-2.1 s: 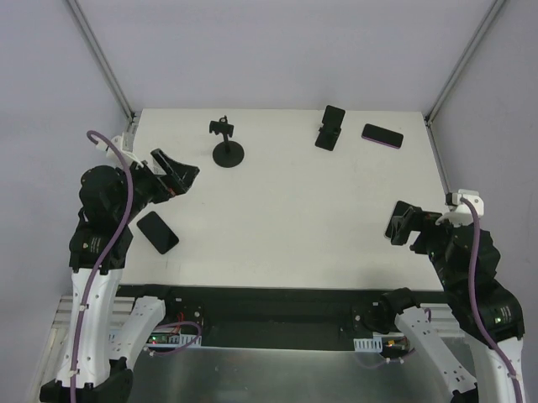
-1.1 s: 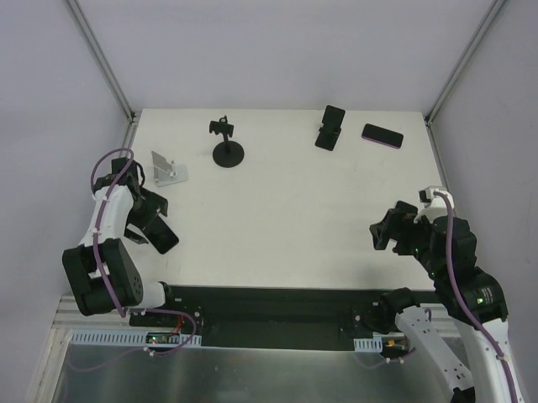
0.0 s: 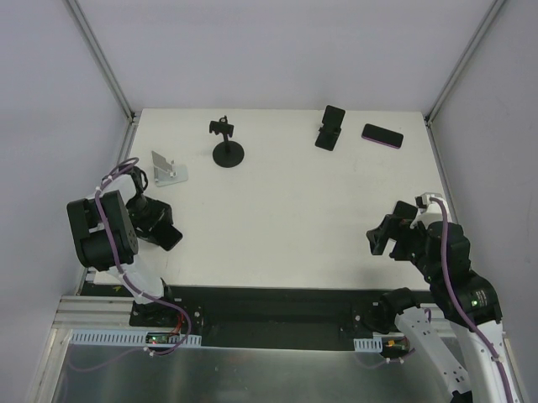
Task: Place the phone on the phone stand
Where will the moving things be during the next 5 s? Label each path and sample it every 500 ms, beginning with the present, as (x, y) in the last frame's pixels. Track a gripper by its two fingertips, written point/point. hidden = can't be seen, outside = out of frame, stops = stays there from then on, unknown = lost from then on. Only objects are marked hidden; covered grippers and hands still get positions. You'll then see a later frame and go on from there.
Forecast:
black smartphone: (161, 230) (174, 230) (189, 231) (203, 232) stops
silver phone stand: (168, 170) (168, 170) (168, 170) (168, 170) (169, 170) (165, 182) (161, 205) (161, 226) (159, 225) (204, 184) (272, 227)
robot's left gripper: (156, 245)/(169, 226) (177, 242)/(191, 226) (194, 242)/(216, 223) (148, 169)/(173, 159) (152, 162)/(165, 160) (153, 163)/(154, 163) (158, 204)/(159, 204) (148, 220)/(149, 219) (143, 221)/(144, 220) (173, 179)/(174, 178) (261, 217)/(262, 218)
robot's right gripper: (369, 232)/(400, 233) (365, 232)/(395, 234) (363, 232)/(393, 235) (355, 236)/(383, 233) (347, 237)/(374, 231) (346, 236)/(372, 229) (341, 237)/(365, 229) (338, 238)/(361, 230) (337, 239)/(360, 231) (321, 233)/(340, 228) (292, 243)/(303, 242)

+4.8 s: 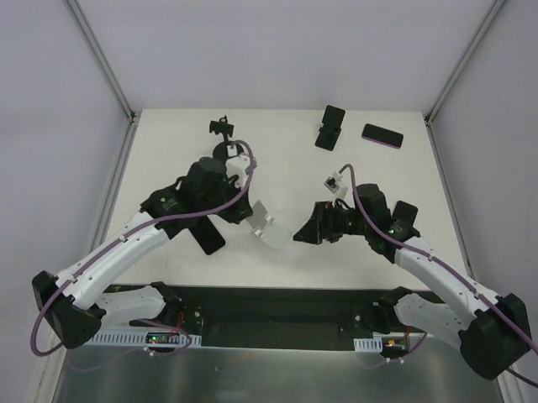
silver phone stand: (268, 226) (279, 230) (285, 237) (288, 235) (291, 233) (290, 234) (289, 235) (292, 228) (294, 225) (296, 222) (296, 219)
robot's left gripper: (251, 210)/(252, 210) (269, 215)/(270, 216) (272, 230)/(273, 230) (275, 219)/(283, 226) (280, 217)/(284, 221) (284, 219)/(284, 219) (282, 219)/(287, 222) (267, 221)/(278, 228) (279, 216)/(285, 219) (285, 213)/(287, 215) (281, 208)/(283, 211)
robot's right gripper: (294, 237)/(306, 234) (290, 248)/(296, 248) (297, 251)/(297, 251) (298, 246)/(298, 246) (299, 246)/(299, 246) (300, 249)/(300, 249) (300, 247)/(300, 247) (302, 240)/(303, 240) (302, 238)/(303, 239) (304, 236)/(304, 236) (304, 237)/(315, 239)

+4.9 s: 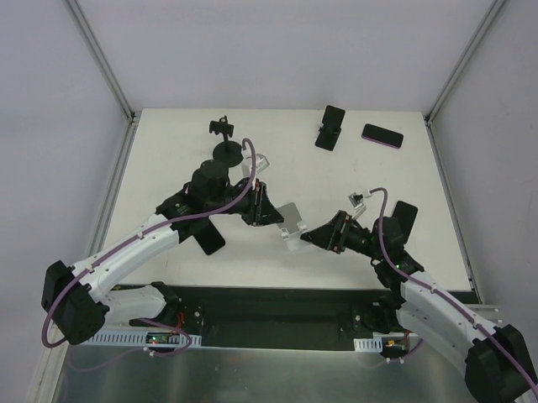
silver phone stand: (293, 227) (304, 198) (299, 199) (289, 196) stops
robot's left gripper: (282, 215)/(284, 217) (305, 183)/(306, 185) (299, 184)/(301, 185) (286, 181)/(291, 183) (230, 177)/(254, 177) (178, 233)/(207, 218) (184, 233)/(206, 216) (189, 236)/(211, 219) (194, 233)/(213, 218) (194, 236)/(215, 220) (199, 234)/(213, 223)
robot's right gripper: (301, 235)/(308, 238) (321, 241)/(339, 238) (332, 246)/(352, 243) (332, 247)/(353, 244) (332, 248)/(353, 247) (336, 258)/(357, 258) (336, 263)/(356, 264) (335, 261)/(355, 262) (334, 256)/(354, 256) stops

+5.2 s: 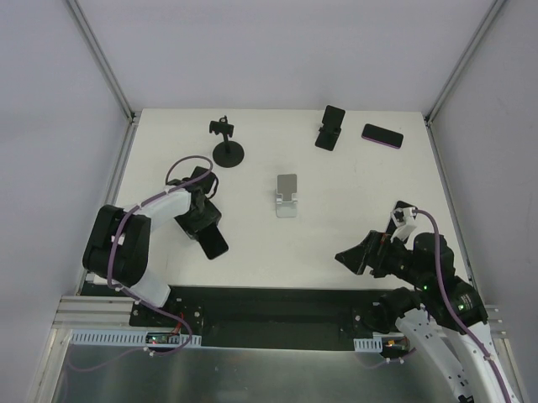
black smartphone: (209, 238) (219, 227) (239, 201) (271, 183) (284, 177) stops
robot's left gripper: (199, 236)/(214, 225) (204, 227)/(221, 218) (222, 194)/(242, 188) (262, 170)/(282, 167) (273, 167)/(293, 164) (276, 169)/(296, 165) (278, 172)/(298, 168) (277, 174)/(297, 170) (272, 180)/(302, 175) (268, 153)/(298, 154) (238, 117)/(265, 118)
robot's right gripper: (337, 255)/(356, 256) (337, 255)/(356, 256) (338, 254)/(358, 255) (342, 252)/(362, 254) (346, 252)/(367, 255) (346, 252)/(367, 255) (347, 252)/(367, 256) (347, 253)/(367, 257) (344, 253)/(365, 258) (338, 223)/(364, 232) (329, 131)/(355, 140)

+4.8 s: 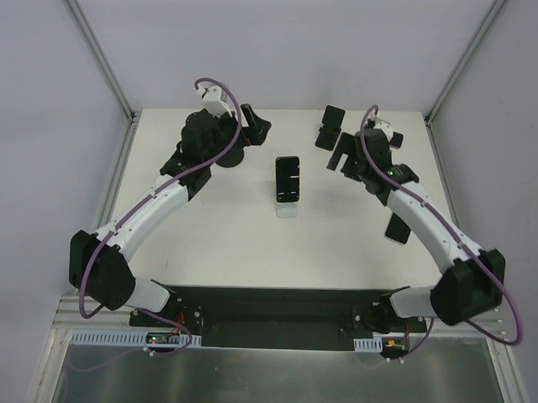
black folding phone stand: (330, 128) (330, 128) (330, 139) (330, 150) (326, 170) (322, 190) stops
robot's left gripper: (242, 123)/(270, 123) (242, 135)/(267, 139) (242, 138)/(266, 141) (240, 140)/(265, 143) (240, 140)/(265, 143) (240, 141)/(265, 144) (239, 140)/(264, 144) (239, 140)/(264, 144) (243, 141)/(267, 145) (247, 142)/(270, 147) (248, 141)/(271, 147)
robot's right gripper: (332, 161)/(359, 171) (324, 122)/(348, 128) (323, 116)/(343, 119) (322, 140)/(341, 140) (312, 172)/(330, 169) (310, 181)/(329, 179) (308, 182)/(332, 181) (329, 172)/(357, 174) (388, 196)/(412, 211) (394, 210)/(420, 222) (389, 217)/(414, 228)

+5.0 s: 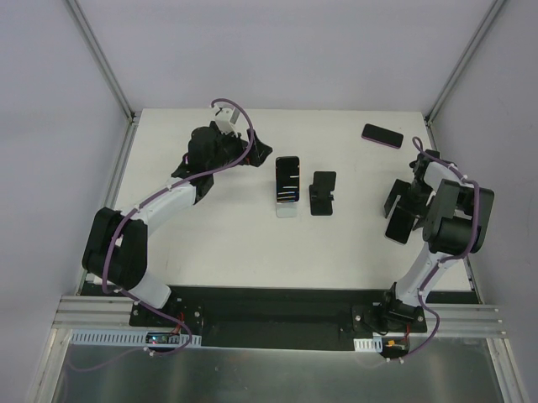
black smartphone: (402, 222) (400, 222) (391, 218) (377, 205) (359, 182) (330, 174) (323, 178) stops
robot's left gripper: (248, 141)/(271, 147) (247, 142)/(270, 148) (247, 142)/(270, 147) (247, 143)/(269, 148) (246, 143)/(268, 147) (242, 143)/(265, 147) (238, 143)/(262, 146) stops
robot's right gripper: (389, 217)/(414, 228) (390, 219)/(409, 226) (385, 217)/(403, 225) (370, 200)/(389, 206) (350, 183)/(370, 184) (315, 175)/(336, 173) (315, 176)/(335, 174) (315, 178)/(335, 177) (315, 179)/(335, 178) (315, 180)/(335, 180) (312, 180)/(339, 181)

